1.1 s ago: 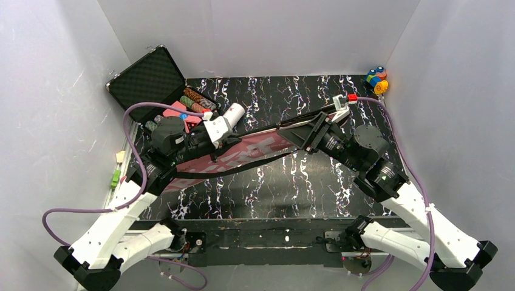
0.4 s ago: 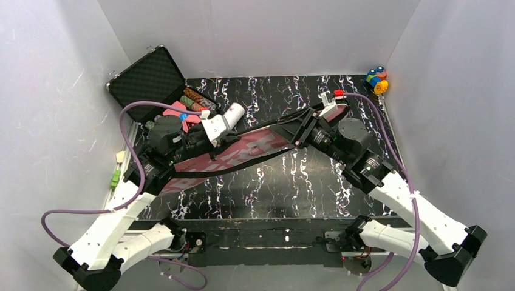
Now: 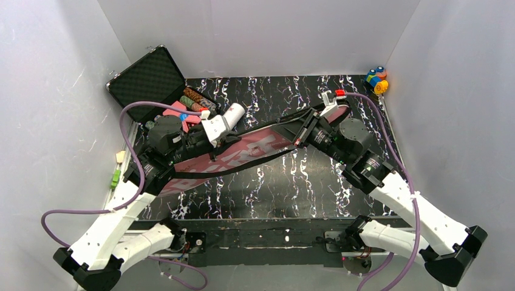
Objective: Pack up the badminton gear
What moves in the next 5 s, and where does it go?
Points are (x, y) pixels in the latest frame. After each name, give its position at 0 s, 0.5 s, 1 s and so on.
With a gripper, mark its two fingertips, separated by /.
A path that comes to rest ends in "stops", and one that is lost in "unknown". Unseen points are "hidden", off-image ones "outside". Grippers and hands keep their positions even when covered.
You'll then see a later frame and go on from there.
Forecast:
pink SPORT racket bag: (238, 152) (240, 153) (242, 153) (243, 153) (249, 150) (256, 146) (276, 141) (285, 158) (289, 169) stops
robot's left gripper: (241, 136)/(241, 137) (241, 138)/(242, 138) (241, 139)/(241, 139) (241, 141)/(241, 141) (241, 142)/(241, 142) (278, 128)/(278, 129) (304, 133)/(304, 133) (316, 146)/(316, 147) (319, 153)/(320, 154) (296, 127)/(308, 141) (201, 99)/(221, 104)
robot's right gripper: (273, 125)/(274, 126) (283, 128)/(283, 128) (319, 121)/(319, 121) (337, 122)/(337, 122) (348, 124)/(351, 126) (384, 113)/(395, 123) (379, 118)/(391, 128) (378, 120)/(391, 131) (376, 119)/(389, 130) (365, 114)/(381, 128) (334, 126)/(354, 135)

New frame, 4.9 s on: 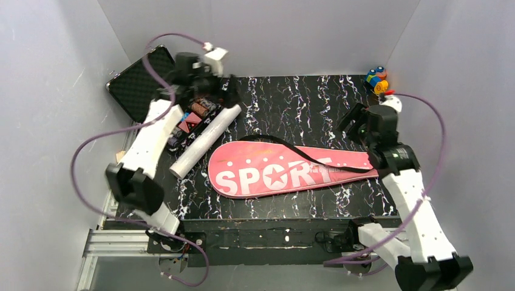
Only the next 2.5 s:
robot's left gripper: (224, 92)/(242, 101) (178, 129)/(197, 128) (176, 140)/(196, 138) (179, 144)/(199, 145) (182, 137)/(202, 140) (181, 137)/(201, 140)
robot's right gripper: (339, 120)/(358, 131) (341, 142)/(362, 148) (347, 139)/(367, 145) (345, 148)/(365, 154) (347, 136)/(367, 142) (347, 136)/(367, 142)

